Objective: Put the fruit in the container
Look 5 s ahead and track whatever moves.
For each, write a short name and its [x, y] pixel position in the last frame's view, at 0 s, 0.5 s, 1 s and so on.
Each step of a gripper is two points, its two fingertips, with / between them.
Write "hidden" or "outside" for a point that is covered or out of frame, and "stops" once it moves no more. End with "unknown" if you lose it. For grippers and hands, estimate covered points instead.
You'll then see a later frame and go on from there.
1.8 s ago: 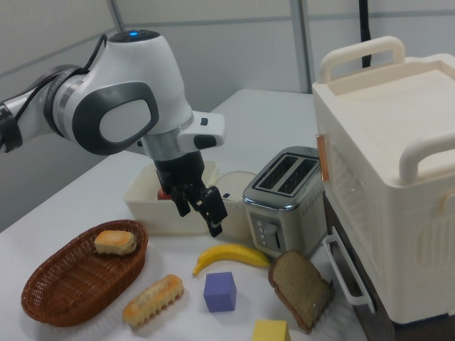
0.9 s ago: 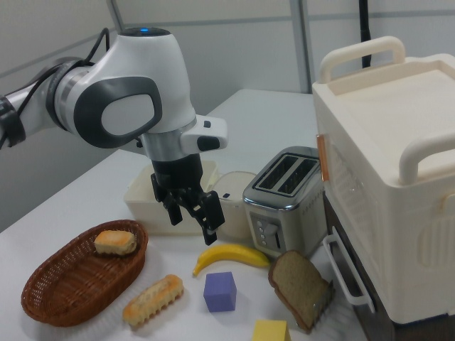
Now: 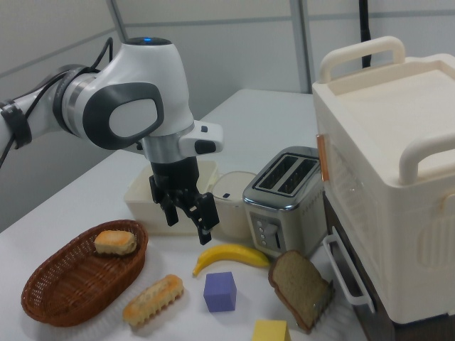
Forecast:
gripper: [206, 241]/[176, 225] [212, 229]/[186, 211] [214, 232]/[198, 210] [204, 240]/[202, 212] [208, 239]/[206, 211] [210, 242]/[208, 214] [215, 245]/[212, 218] [214, 246]/[210, 222] [215, 249]/[211, 226] [223, 257]/[219, 234] [224, 258]/[221, 237]

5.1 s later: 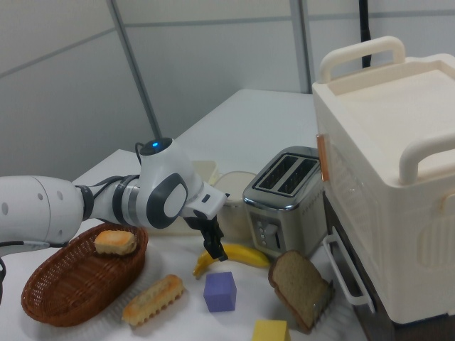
yellow banana: [230, 256] [231, 258] [232, 261] [233, 259] [229, 246] [202, 217] [177, 189] [169, 174] [165, 165] [171, 177] [178, 188]
gripper: [224, 258]/[220, 238] [228, 265]/[224, 245] [230, 269]/[226, 250] [231, 267]/[228, 255] [226, 251]/[224, 241] [185, 226]/[182, 217] [174, 192]/[171, 182] [159, 169]/[155, 159] [163, 169]/[159, 160] [169, 176]/[164, 167] [171, 178]/[166, 170]

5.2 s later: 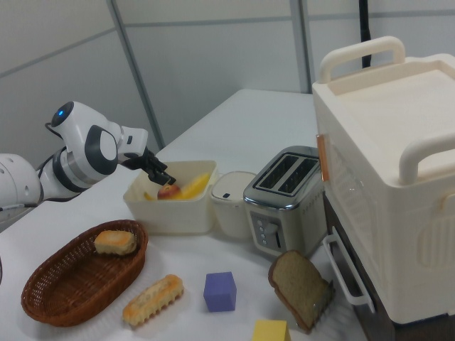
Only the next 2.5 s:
yellow banana: [181, 193] [178, 202] stops
gripper: [173, 181]/[165, 168] [175, 178]/[163, 159] [157, 177]/[144, 164] [148, 191]/[129, 182] [175, 216]/[151, 199] [183, 223]/[159, 206]

